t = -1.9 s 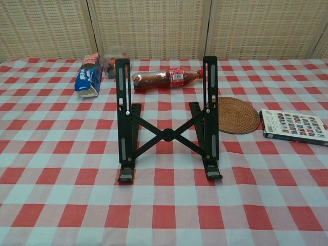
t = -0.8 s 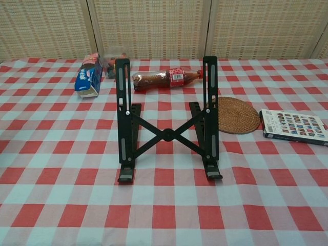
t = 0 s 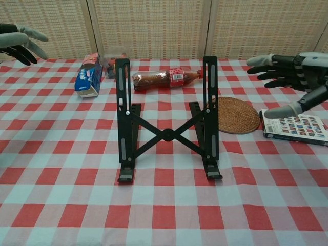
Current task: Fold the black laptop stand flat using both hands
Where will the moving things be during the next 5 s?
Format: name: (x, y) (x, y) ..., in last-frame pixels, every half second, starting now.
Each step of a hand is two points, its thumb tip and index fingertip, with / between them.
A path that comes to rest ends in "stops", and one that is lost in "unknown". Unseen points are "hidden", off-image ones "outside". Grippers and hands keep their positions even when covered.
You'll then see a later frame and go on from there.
black folding laptop stand: (168, 124) (162, 125) (138, 131) (138, 131) (138, 131) (134, 133) (130, 136) (128, 139) (128, 139) (127, 142) (126, 146)
left robot hand: (28, 38)/(48, 39) (44, 44)/(60, 48) (42, 44)/(60, 50) (68, 57)/(83, 64) (80, 58)/(91, 68) (57, 52)/(86, 68) (41, 56)/(83, 75) (37, 70)/(83, 87) (37, 73)/(83, 88) (38, 70)/(83, 86) (40, 70)/(85, 86)
right robot hand: (265, 114)/(247, 63) (218, 117)/(211, 72) (200, 135)/(190, 88) (229, 110)/(217, 69) (193, 98)/(187, 70) (194, 112)/(176, 74) (199, 127)/(171, 81) (207, 136)/(173, 87) (196, 138)/(165, 89) (177, 152)/(151, 107) (179, 165)/(152, 122)

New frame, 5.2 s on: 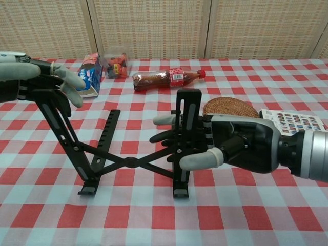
left robot hand: (40, 71)/(85, 86) (42, 91)/(83, 94) (47, 146)/(85, 113) (66, 160)/(89, 139) (80, 165)/(96, 148) (81, 163)/(93, 148) (81, 163)/(85, 146) stops
right robot hand: (180, 163)/(154, 121) (188, 145)/(160, 99) (216, 72)/(186, 34) (231, 63)/(200, 29) (232, 70)/(201, 35) (232, 74)/(202, 39) (232, 87)/(203, 53) (225, 132)/(202, 105) (205, 163)/(195, 141) (194, 166)/(189, 142) (188, 166)/(186, 142)

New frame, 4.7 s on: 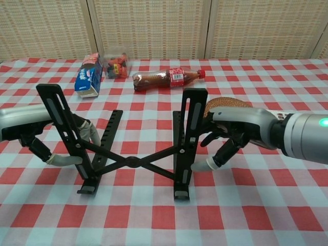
black folding laptop stand: (129, 146) (127, 147) (125, 145) (127, 145) (131, 140) (136, 140) (138, 147) (139, 152) stops
left robot hand: (82, 160)/(86, 143) (81, 161)/(85, 144) (84, 154)/(88, 146) (81, 126)/(102, 117) (69, 102)/(94, 91) (57, 86)/(81, 68) (56, 99)/(85, 71) (62, 116)/(96, 80) (75, 126)/(105, 90) (84, 134)/(112, 100) (91, 138)/(119, 103)
right robot hand: (192, 167)/(188, 143) (186, 165)/(185, 142) (185, 161)/(184, 138) (179, 156)/(168, 105) (174, 118)/(171, 59) (185, 80)/(188, 14) (208, 104)/(184, 35) (221, 135)/(172, 69) (216, 145)/(167, 88) (211, 154)/(164, 103) (210, 159)/(163, 112)

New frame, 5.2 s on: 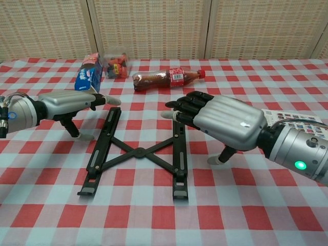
left robot hand: (94, 138)/(120, 103) (96, 138)/(123, 104) (98, 139)/(124, 105) (99, 141)/(124, 106) (99, 142)/(125, 107) (104, 145)/(129, 108) (110, 146)/(132, 107) (111, 143)/(131, 104) (87, 122)/(106, 83) (68, 108)/(87, 69) (61, 106)/(79, 67)
right robot hand: (208, 161)/(161, 114) (202, 161)/(156, 116) (196, 162)/(150, 117) (191, 162)/(145, 116) (188, 161)/(140, 116) (179, 159)/(132, 111) (168, 156)/(122, 106) (162, 155)/(116, 103) (172, 162)/(115, 119) (176, 166)/(110, 139) (169, 168)/(103, 154)

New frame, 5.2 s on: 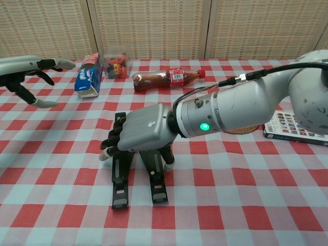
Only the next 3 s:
left robot hand: (57, 105)/(75, 66) (54, 108)/(74, 69) (52, 112)/(74, 73) (50, 109)/(71, 70) (44, 101)/(65, 61) outside outside
right robot hand: (167, 170)/(100, 158) (162, 171)/(99, 163) (158, 171)/(110, 165) (160, 160)/(115, 144) (191, 129)/(135, 92) (272, 92)/(242, 50) outside

